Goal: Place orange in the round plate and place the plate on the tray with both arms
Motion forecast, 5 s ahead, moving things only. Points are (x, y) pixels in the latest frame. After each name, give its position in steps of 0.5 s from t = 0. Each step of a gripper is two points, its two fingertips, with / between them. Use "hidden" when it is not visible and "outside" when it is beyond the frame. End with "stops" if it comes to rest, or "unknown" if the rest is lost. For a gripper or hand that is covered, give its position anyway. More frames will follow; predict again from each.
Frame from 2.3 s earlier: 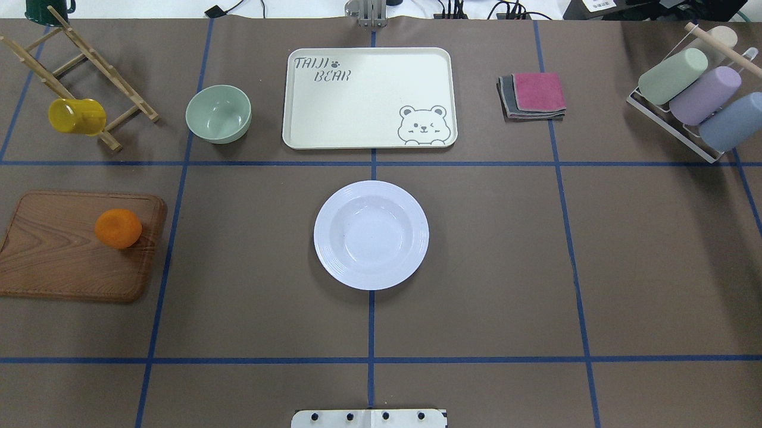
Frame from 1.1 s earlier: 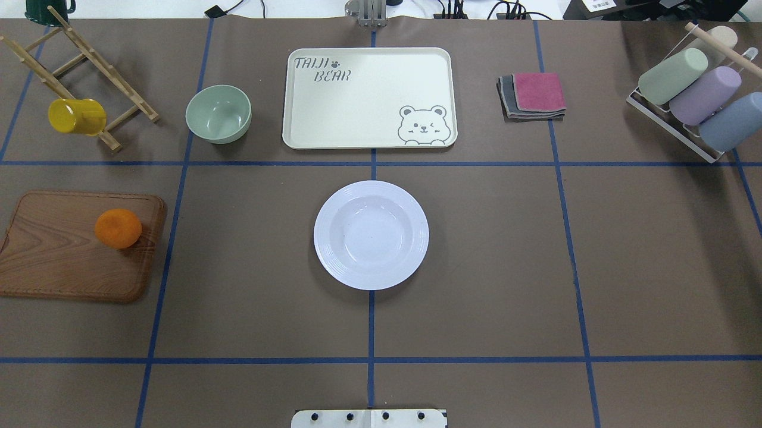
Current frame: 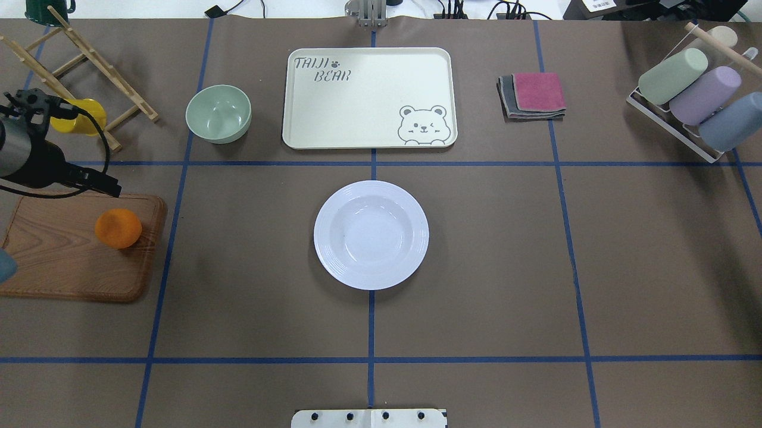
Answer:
orange: (118, 228) (119, 229) (121, 229) (126, 229) (182, 211) (282, 196) (341, 208) (363, 221) stops
robot's left gripper: (83, 190)/(126, 200) (104, 213)/(146, 224) (103, 221)/(145, 232) (109, 225)/(144, 234) (154, 210)/(190, 218) (270, 191)/(309, 194) (341, 208)/(377, 209) (341, 217)/(384, 219) (213, 149)/(259, 160) outside/(36, 114) outside
robot's right gripper: outside outside outside outside outside outside (732, 148)/outside (695, 146)/(741, 154) (626, 144)/(666, 162) (549, 154)/(581, 183) (480, 199)/(503, 233)

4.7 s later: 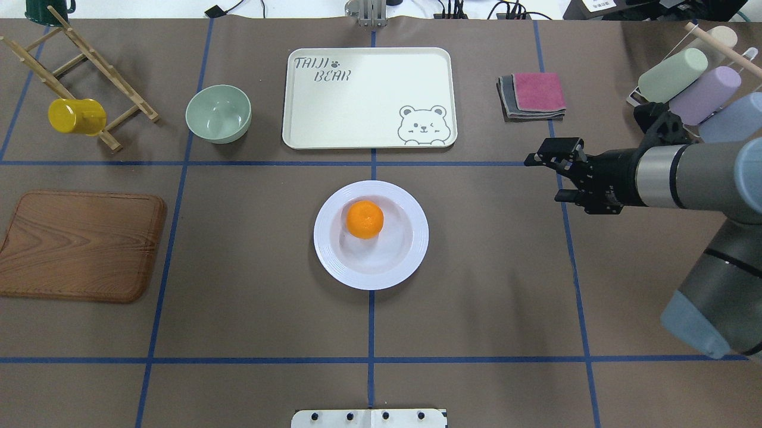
orange: (364, 219) (364, 219) (364, 219) (364, 219) (359, 216) (353, 211) (358, 169) (376, 106) (376, 80) stops
white round plate: (371, 234) (371, 234) (371, 234) (371, 234) (367, 230) (361, 224) (369, 182) (380, 120) (377, 92) stops
robot's right gripper: (526, 163)/(555, 195) (461, 218)/(481, 252) (414, 239)/(433, 271) (408, 241)/(427, 271) (399, 231)/(413, 255) (403, 232)/(405, 237) (411, 194)/(411, 196) (420, 128)/(421, 130) (409, 93)/(410, 95) (413, 78)/(423, 101) (480, 61)/(509, 91)

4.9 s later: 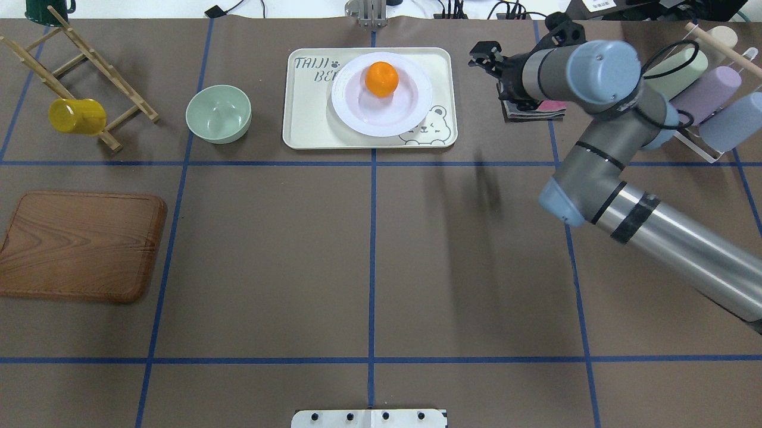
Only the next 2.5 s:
robot's right gripper: (472, 63)/(499, 94) (588, 48)/(629, 66) (752, 84)/outside outside outside outside

